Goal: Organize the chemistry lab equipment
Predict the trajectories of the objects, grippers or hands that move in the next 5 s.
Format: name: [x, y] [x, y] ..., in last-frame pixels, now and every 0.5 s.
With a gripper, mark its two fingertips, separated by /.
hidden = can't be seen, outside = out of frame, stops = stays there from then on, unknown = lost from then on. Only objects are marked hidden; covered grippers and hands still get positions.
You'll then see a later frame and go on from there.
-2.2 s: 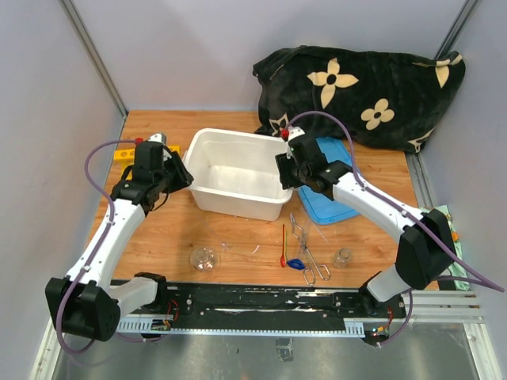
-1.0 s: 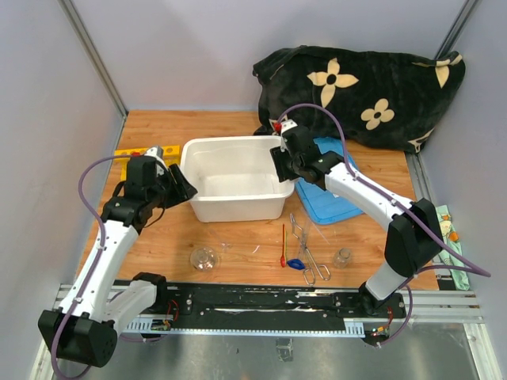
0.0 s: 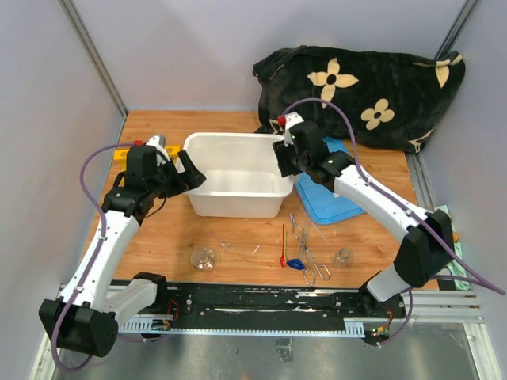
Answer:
small glass bottle: [342, 257] [342, 257] [342, 257] [342, 257] [342, 257] [342, 257] [342, 257] [342, 257] [340, 257] [326, 239] [296, 201]
robot's left gripper: [181, 185]/[204, 177] [175, 182]/[200, 174] [189, 175]/[209, 170] [228, 191]/[236, 192] [227, 192]/[237, 194] [225, 174]/[236, 176] [225, 175]/[236, 177] [223, 173]/[234, 175] [223, 173]/[235, 175] [224, 171]/[235, 173] [226, 143]/[240, 143]
robot's right gripper: [280, 165]/[293, 159] [288, 160]/[303, 155] [329, 193]/[342, 190] [350, 256]/[360, 256] [347, 256]/[356, 257] [349, 251]/[358, 252] [346, 248]/[355, 250] [349, 249]/[358, 251] [346, 253]/[353, 255] [348, 249]/[349, 249] [339, 184]/[340, 184]

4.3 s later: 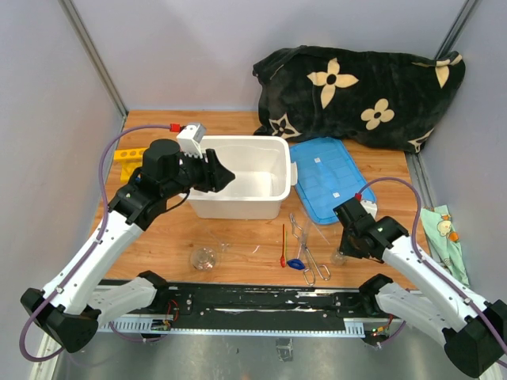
small glass bottle: [339, 256] [309, 218] [280, 179] [250, 141] [222, 164] [225, 175] [229, 175] [230, 177] [228, 178] stops
robot's left gripper: [223, 172]/[234, 175] [225, 164]/[238, 165] [210, 101]/[223, 98] [182, 127]/[195, 120] [176, 127]/[190, 120] [174, 135]/[187, 129] [175, 137]/[187, 130] [174, 139]/[186, 133] stops
robot's right gripper: [346, 251]/[347, 251] [347, 221]/[348, 222] [301, 119]/[302, 119] [257, 133]/[258, 133] [223, 161]/[224, 161] [227, 170]/[228, 170] [232, 167]/[233, 166] [233, 171]/[234, 171] [231, 173]/[232, 172] [229, 173]/[230, 172] [226, 172]/[229, 171]

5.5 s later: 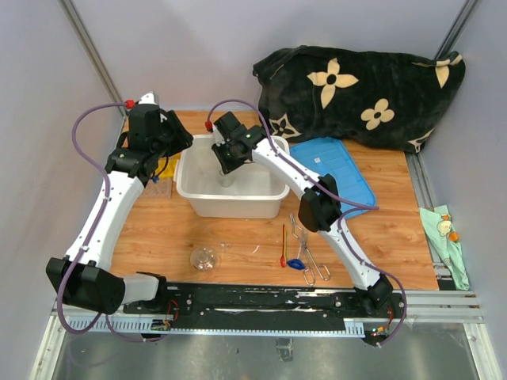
robot's left gripper: [178, 141]/[190, 136] [182, 140]/[193, 135] [179, 131]/[195, 123] [178, 136]/[199, 124] [160, 156]/[180, 144] [156, 159]/[178, 149] [158, 163]/[179, 154] stops
robot's right gripper: [226, 172]/[229, 170] [225, 159]/[229, 156] [234, 155]/[239, 151] [228, 214]/[233, 206] [219, 246]/[223, 239] [204, 254]/[209, 243] [199, 259]/[205, 248] [200, 262]/[205, 251] [198, 259]/[201, 252] [197, 258]/[200, 253] [202, 251]/[204, 246]

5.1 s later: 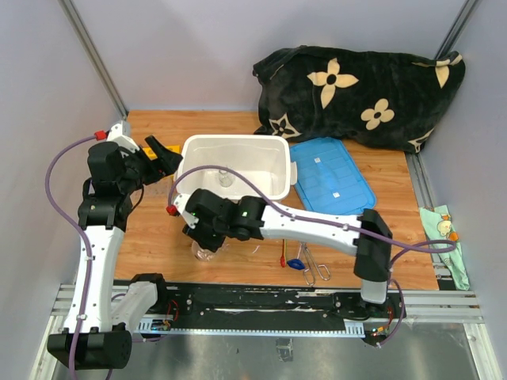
round glass flask: [204, 249] [212, 209] [226, 144] [244, 162] [247, 169] [246, 178] stops
robot's left gripper: [159, 164]/[180, 155] [161, 161]/[181, 152] [162, 152]/[179, 141] [163, 143]/[178, 129] stops
robot's right gripper: [202, 246]/[205, 240] [212, 203]/[216, 197] [225, 136]/[230, 132] [240, 149]/[245, 146] [244, 160]/[248, 157] [241, 167]/[245, 164] stops

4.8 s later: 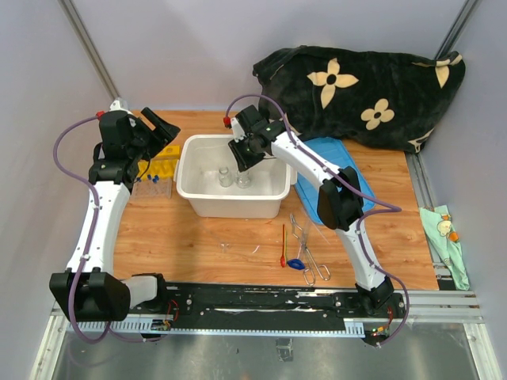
robot's left gripper: [162, 142]/[178, 128] [163, 142]/[178, 128] [180, 125]/[197, 115] [250, 139]/[266, 141] [265, 228]/[282, 236] [278, 262]/[294, 270] [290, 269]/[307, 271] [293, 269]/[309, 266] [291, 261]/[308, 261] [293, 241]/[310, 248] [280, 243]/[294, 251]
robot's right gripper: [241, 170]/[247, 167] [244, 161]/[250, 157] [267, 151]/[274, 147] [324, 156]/[333, 154] [350, 197]/[359, 197] [347, 223]/[355, 223] [351, 223]/[359, 224] [353, 220]/[360, 221] stops

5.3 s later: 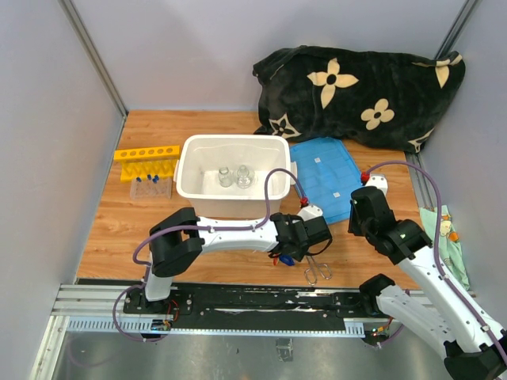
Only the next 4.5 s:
graduated cylinder with blue base: [296, 243] [296, 243] [296, 243] [295, 242] [292, 223] [283, 228] [279, 231] stops
robot's left gripper: [283, 243]/[296, 250] [288, 245]/[300, 252] [287, 250]/[296, 255] [287, 251]/[293, 255] [280, 236]/[287, 240] [268, 243]/[274, 248] [267, 240]/[272, 245] [268, 237]/[273, 242] stops
robot's right gripper: [353, 220]/[360, 220] [353, 220]/[360, 220] [353, 220]/[360, 220] [352, 219]/[359, 220] [343, 204]/[356, 204] [314, 206]/[327, 203] [302, 209]/[313, 206] [297, 210]/[307, 207] [292, 206]/[300, 203] [291, 206]/[296, 204]

